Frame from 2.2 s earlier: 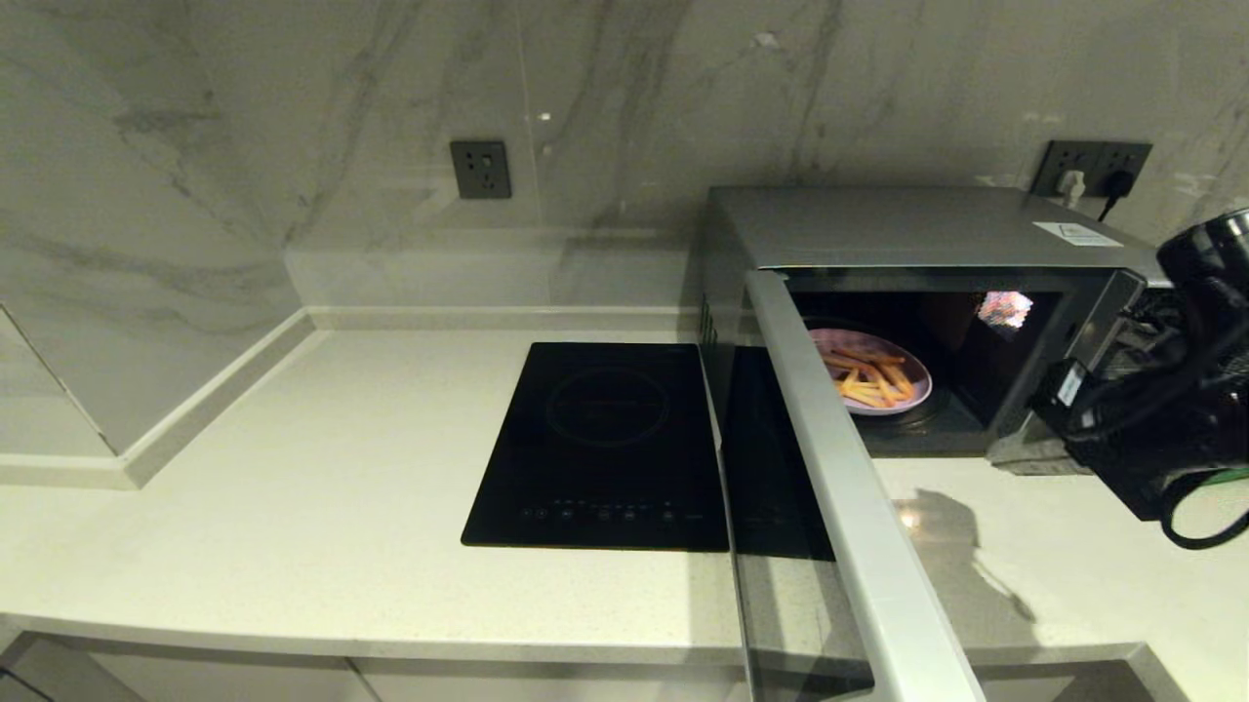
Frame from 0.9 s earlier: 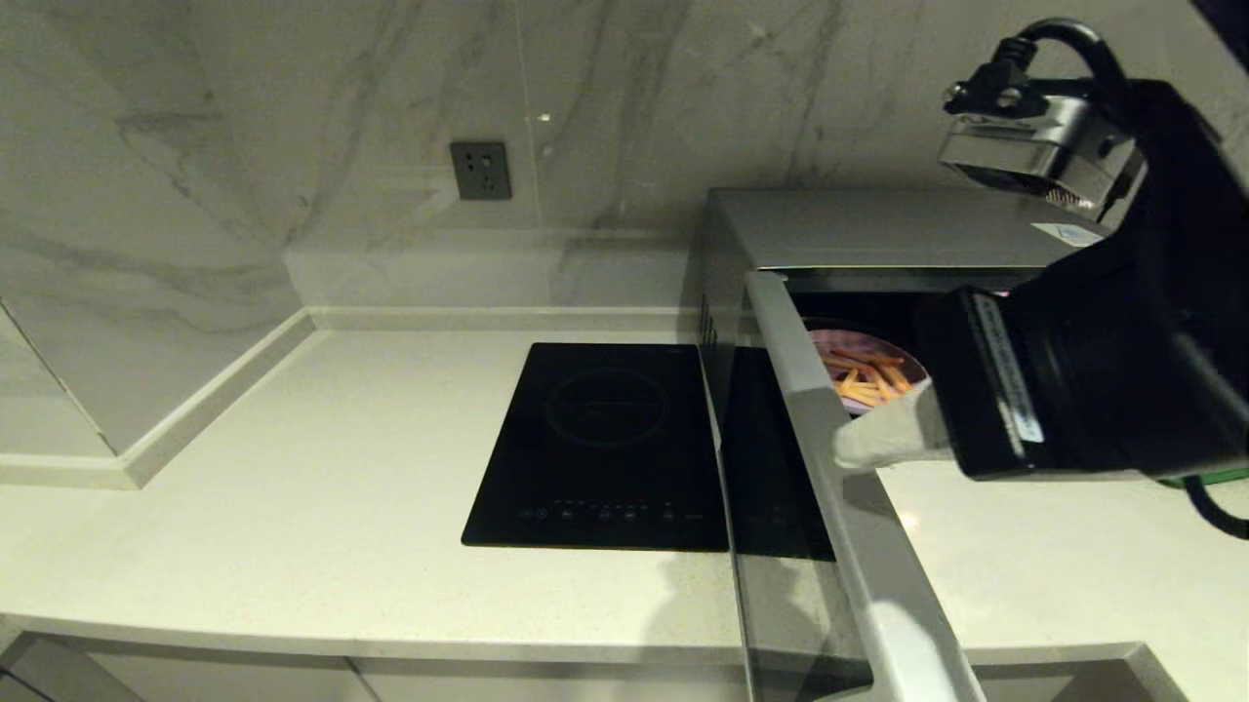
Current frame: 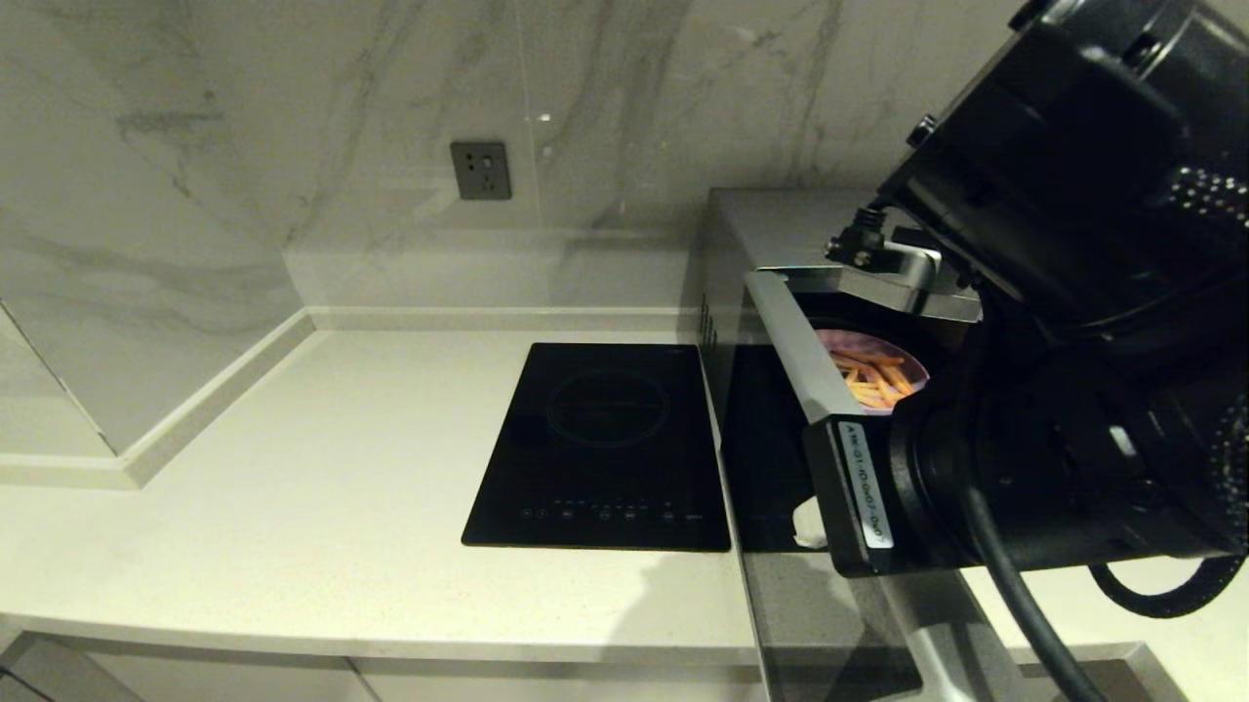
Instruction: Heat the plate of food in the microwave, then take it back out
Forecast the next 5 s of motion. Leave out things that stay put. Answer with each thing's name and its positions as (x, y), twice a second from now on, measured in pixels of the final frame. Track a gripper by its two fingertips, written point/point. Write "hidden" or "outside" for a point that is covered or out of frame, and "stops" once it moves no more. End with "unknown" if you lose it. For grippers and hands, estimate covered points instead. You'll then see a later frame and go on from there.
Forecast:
silver-framed glass microwave door: (855, 534) (926, 514) (957, 482) (971, 445) (965, 415) (947, 388) (936, 378) (940, 381) (930, 376) stops
robot's right gripper: (820, 494)/(824, 493) (954, 485)/(958, 485) (1105, 466)/(1109, 467) (1199, 422)/(1203, 424) (1232, 406)/(1235, 407) (1191, 385)/(1194, 387) (1151, 345)/(1154, 346) (1135, 318)/(1137, 320) (1135, 297)/(1137, 299) (1130, 292)/(1132, 294) (1115, 297)/(1117, 298)

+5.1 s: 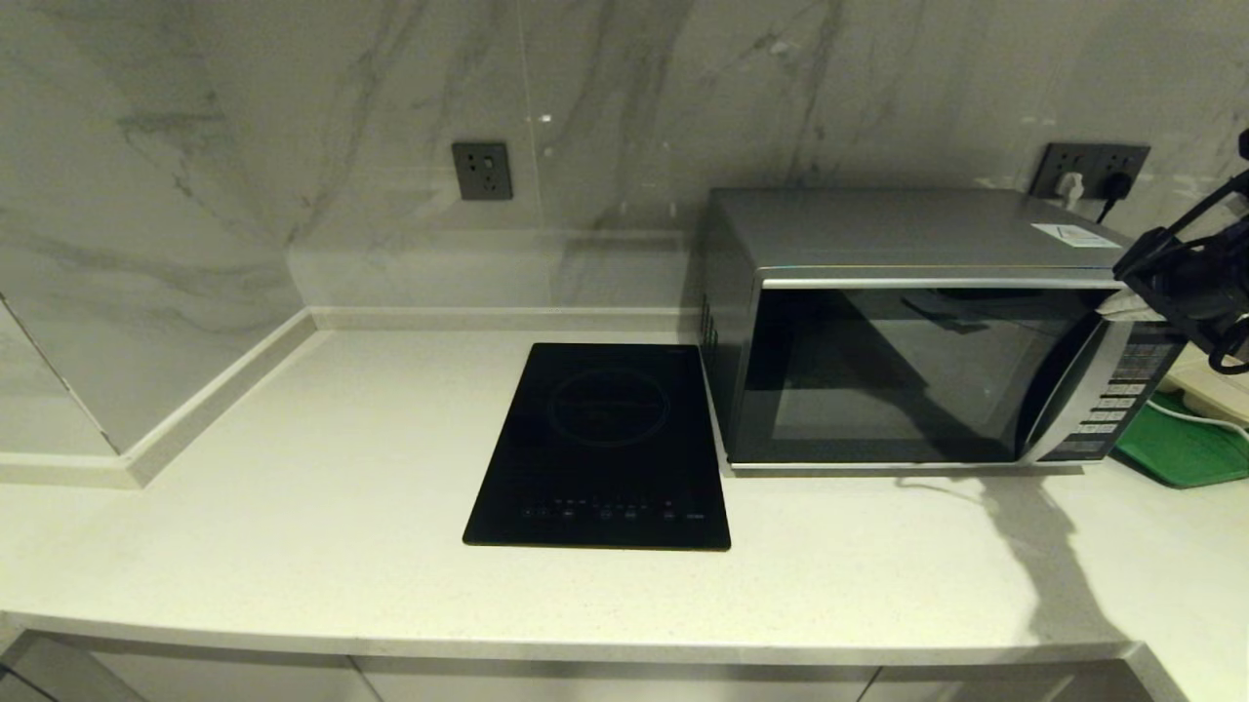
robot's right gripper: (1113, 297)/(1115, 299) (1139, 288)/(1141, 290) outside outside (1225, 517)/(1226, 519) (1149, 502)/(1149, 503) (1098, 491)/(1099, 492) (1102, 474)/(1102, 475) (1101, 457)/(1101, 459) (1097, 447)/(1097, 448) (1088, 449)/(1088, 450)

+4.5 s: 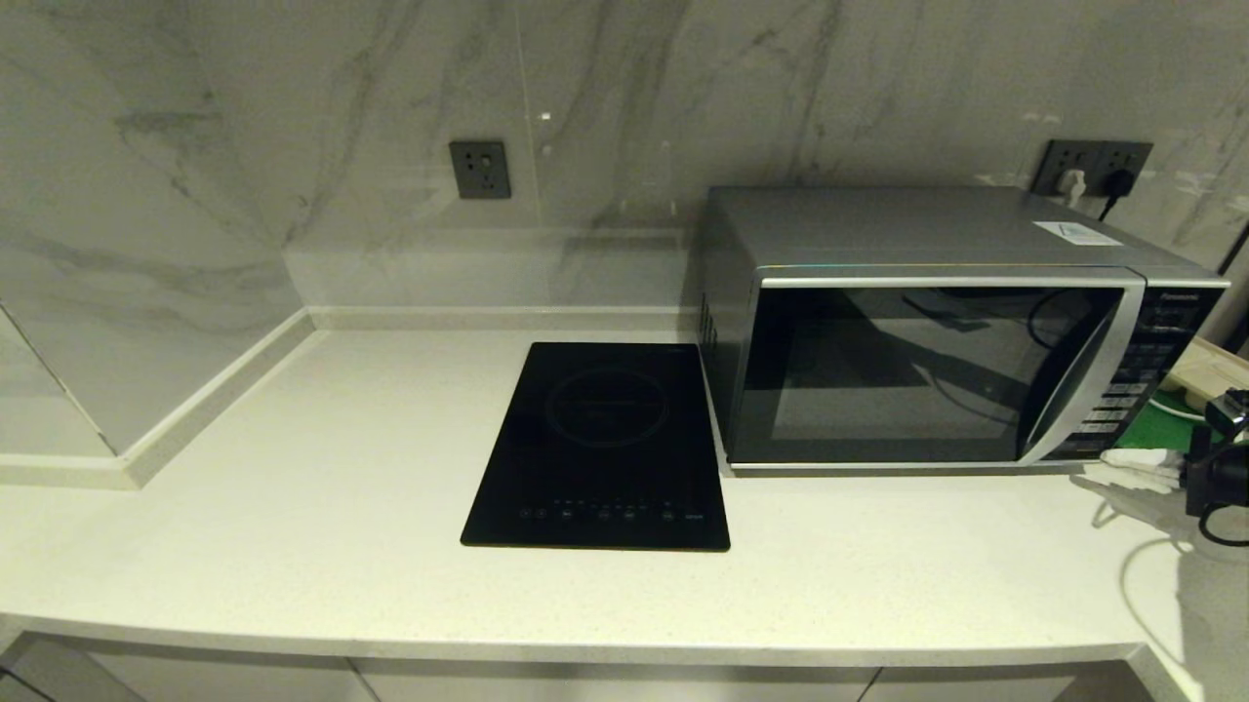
robot's right gripper: (1097, 447)/(1097, 448) (1089, 449)/(1090, 450) (1080, 446)/(1080, 447) (1079, 444)/(1080, 445) (1093, 452)/(1093, 453) (1161, 440)/(1162, 441) (1161, 394)/(1162, 394) outside outside stops

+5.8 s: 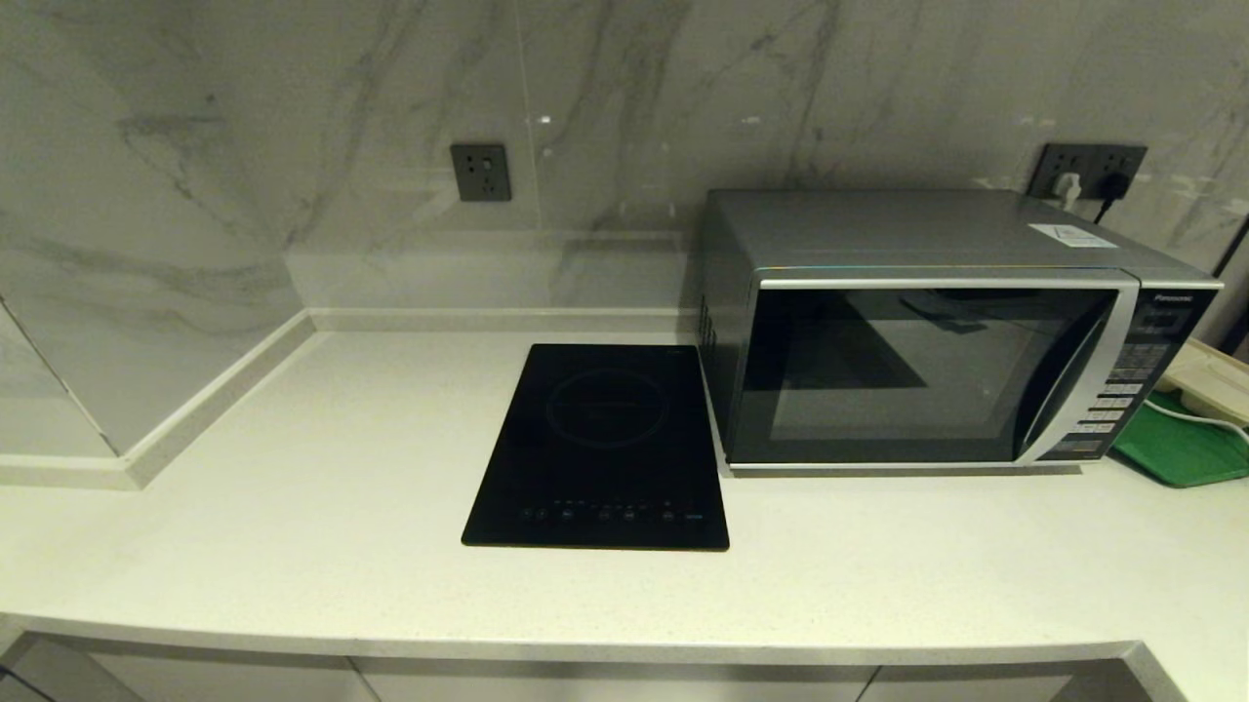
robot's right gripper: outside outside outside outside outside outside outside (1212, 385)/(1247, 385) (1061, 389)/(1163, 390) (1076, 381)/(1197, 388) (1058, 375)/(1176, 385)

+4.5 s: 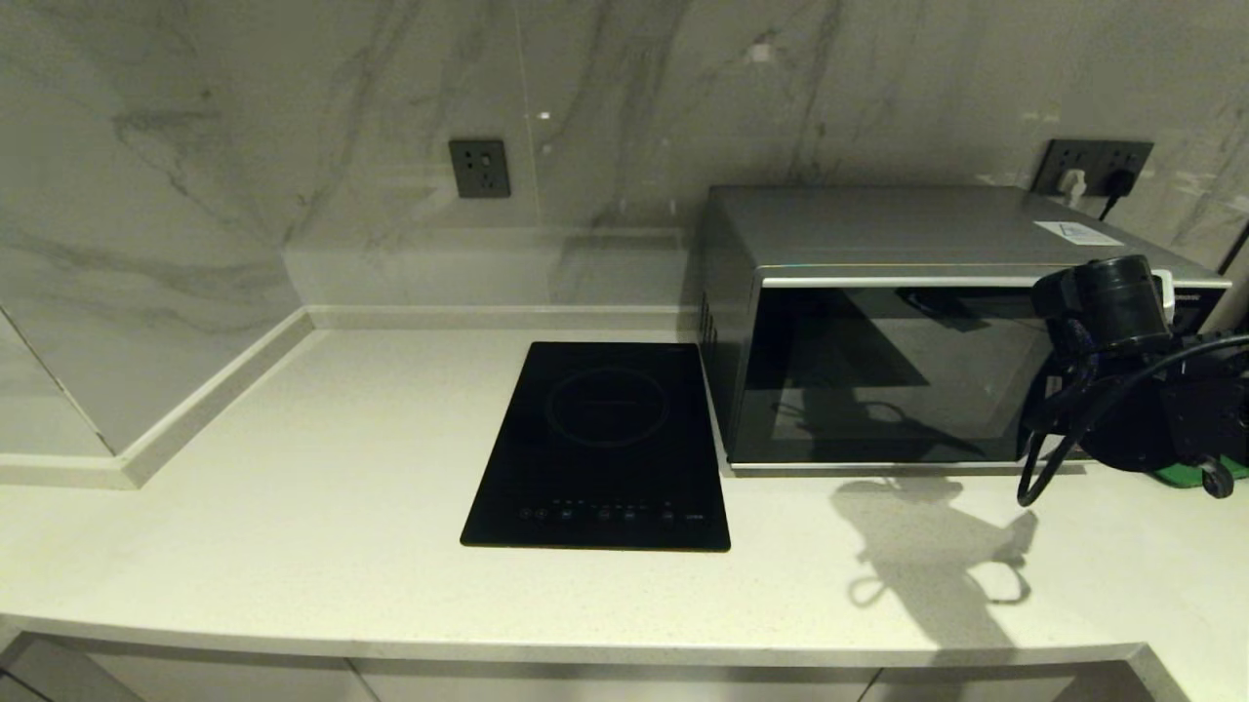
silver-framed glass microwave door: (921, 371) (921, 371) (921, 371) (921, 371) (921, 371) (921, 371) (921, 371) (921, 371) (946, 382) (942, 382) (935, 378)
robot's right gripper: (1076, 380)/(1196, 387) (1060, 375)/(1178, 385) (1056, 379)/(1168, 392) (1074, 379)/(1187, 395) (1091, 375)/(1205, 396) (1097, 379)/(1210, 403) (1098, 381)/(1212, 406) (1100, 384)/(1214, 410) (1130, 395)/outside (1082, 380)/(1209, 409) (1066, 342)/(1145, 355)

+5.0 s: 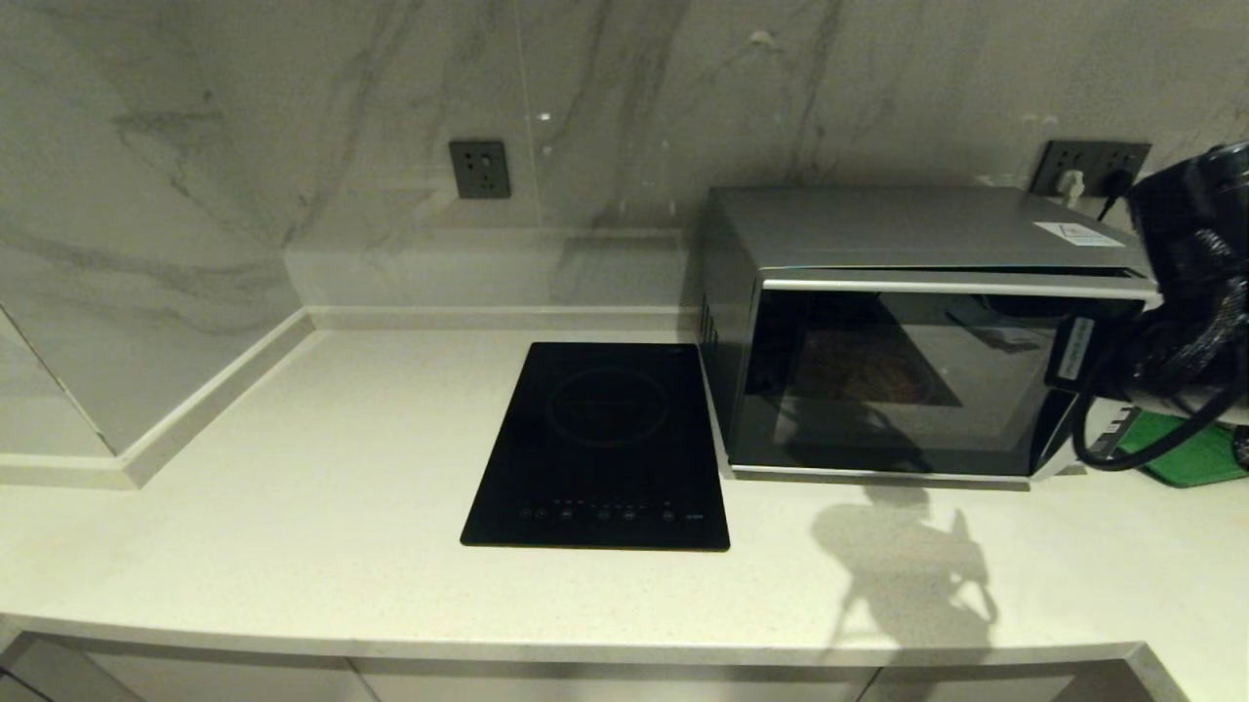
silver-framed glass microwave door: (935, 378) (935, 378) (935, 378) (935, 378) (937, 381) (946, 389) (955, 401) (963, 412) (972, 423) (961, 455) (950, 486)
robot's right gripper: (1066, 342)/(1145, 355) (1138, 248)/(1142, 248) (1093, 221)/(1096, 222) (1071, 236)/(1074, 237) (1067, 254)/(1070, 255) (1077, 274)/(1080, 275) (1120, 276)/(1123, 278) (1157, 291)/(1160, 292) (1147, 324)/(1150, 325) (1145, 350)/(1148, 351) (1139, 392)/(1142, 393)

